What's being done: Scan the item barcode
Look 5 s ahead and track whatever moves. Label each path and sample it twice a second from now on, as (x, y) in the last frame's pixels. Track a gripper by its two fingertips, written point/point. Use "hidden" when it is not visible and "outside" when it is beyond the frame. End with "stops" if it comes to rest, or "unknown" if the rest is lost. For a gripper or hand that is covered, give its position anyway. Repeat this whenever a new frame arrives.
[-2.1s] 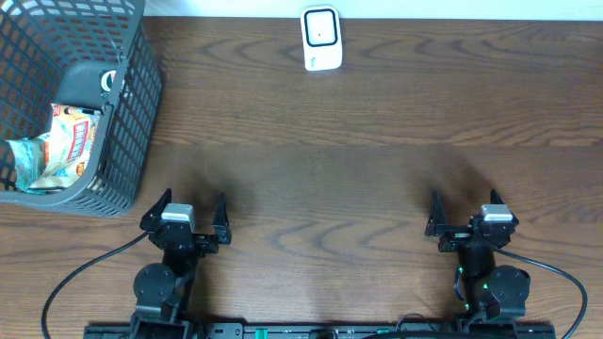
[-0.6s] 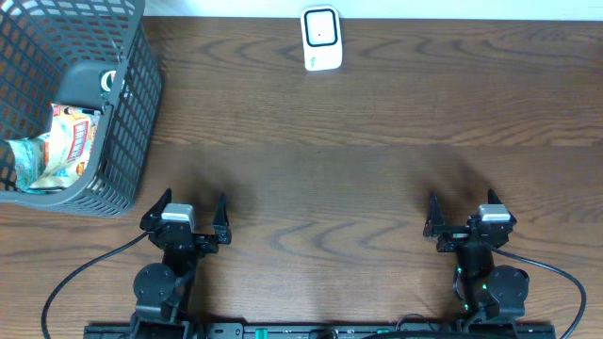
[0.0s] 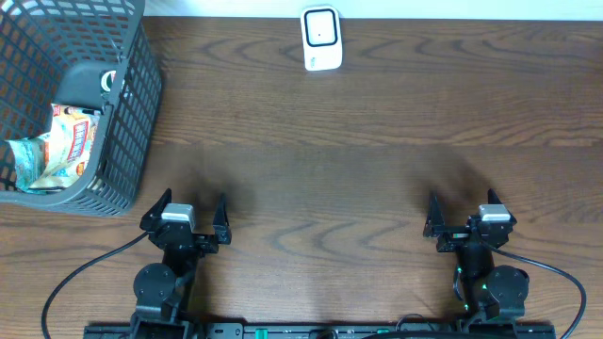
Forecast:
large cream snack bag: (67, 147) (67, 147) (67, 147) (67, 147) (67, 147) (67, 147) (67, 147) (67, 147) (67, 147) (68, 146) (41, 85)
robot's left gripper: (171, 191)/(220, 195) (171, 191)/(220, 195) (229, 198)/(265, 221) (197, 178)/(245, 221) (113, 23)/(192, 44) outside outside/(40, 83) (33, 134)/(85, 130) (57, 157)/(105, 156) (78, 157)/(87, 157) (26, 84)/(28, 83)

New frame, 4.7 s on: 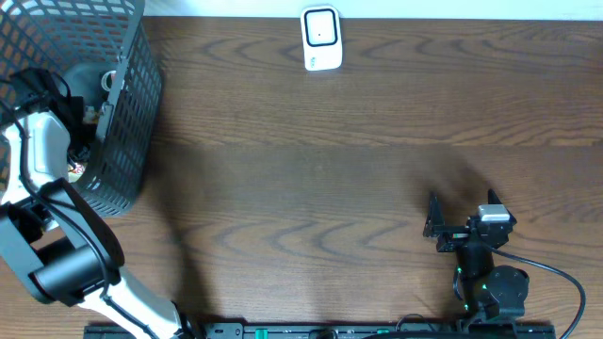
large cream snack bag: (69, 146) (27, 55) (166, 38) (327, 76) (371, 122) (388, 137) stops
robot's left gripper: (78, 153)/(80, 153) outside outside (330, 85)/(332, 85) (364, 120)/(389, 120) (294, 33)/(333, 39) outside/(18, 26) outside/(45, 124) (14, 153)/(62, 152) (10, 160)/(55, 156) (21, 161)/(61, 155)

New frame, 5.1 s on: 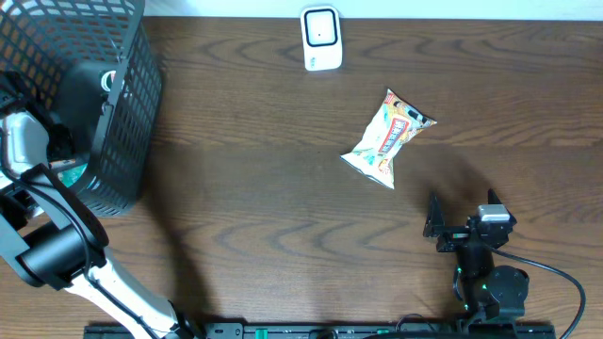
crinkled light teal packet: hidden (41, 164) (13, 102) (147, 53) (240, 62) (305, 110) (370, 157) (345, 136) (352, 133) (359, 131) (368, 132)
small orange tissue pack: (57, 148) (67, 142) (69, 141) hidden hidden hidden (69, 141) stops
robot's left gripper: (21, 159)/(60, 154) (44, 156)/(46, 156) outside (71, 11)/(72, 10) (305, 66)/(306, 66) (340, 137)/(341, 137) (372, 147)/(374, 147) (345, 126)/(346, 126) (359, 122)/(360, 122) (376, 119)/(377, 119) (339, 106)/(340, 106)

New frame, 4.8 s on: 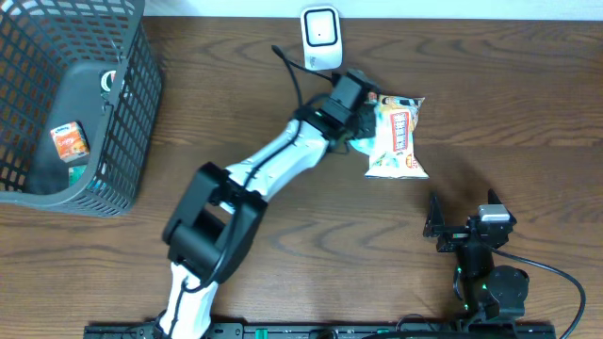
large cream snack bag: (395, 137) (407, 137) (419, 137) (426, 138) stops
crinkled light teal packet: (364, 130) (374, 135) (384, 141) (379, 142) (358, 138) (365, 142) stops
robot's left gripper: (362, 117)/(363, 117) (350, 120)/(352, 120) (362, 135)/(364, 135) (389, 134)/(391, 134) (356, 126)/(357, 126) (371, 131)/(372, 130) (373, 127)/(389, 125) (287, 17)/(323, 24) outside/(36, 30) (15, 125)/(58, 95) (49, 153)/(88, 125)

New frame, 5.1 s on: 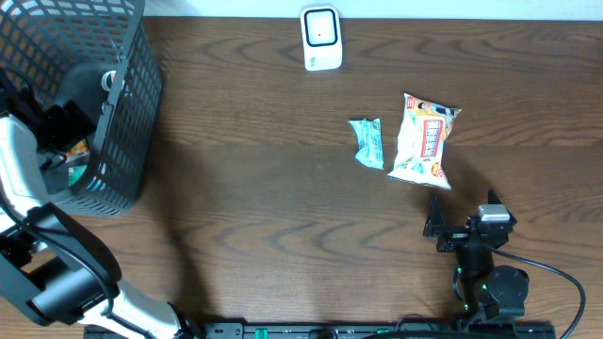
small teal tissue pack: (84, 177) hidden hidden hidden hidden (220, 41) (280, 102) (327, 151) (321, 153) stops
robot's left gripper: (54, 158)/(92, 130) (76, 180)/(102, 144) (89, 202)/(111, 166) (87, 179)/(93, 168) (0, 81)/(7, 66) (242, 69)/(256, 68) (322, 130)/(336, 134) (317, 144)/(345, 152) (275, 55)/(318, 61) outside/(36, 24) outside/(30, 105)

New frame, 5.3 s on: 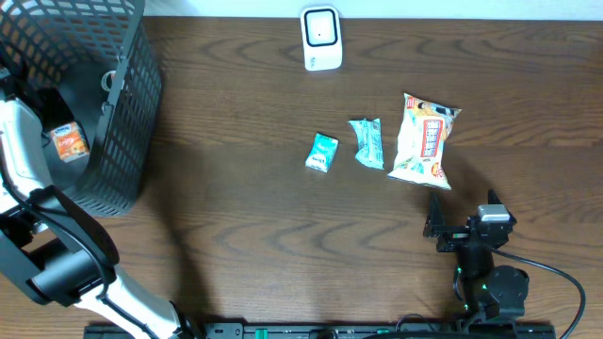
small orange tissue pack: (69, 141) (69, 141) (69, 141) (73, 141) (129, 108) (222, 71) (289, 85) (292, 139) stops
robot's left gripper: (18, 133)/(58, 117) (47, 139)/(84, 128) (61, 148)/(95, 137) (73, 146)/(87, 140) (34, 57)/(50, 48) (202, 43)/(219, 47) (280, 92)/(296, 95) (278, 126)/(303, 131) (247, 37)/(295, 41) outside (27, 46)/(66, 19)

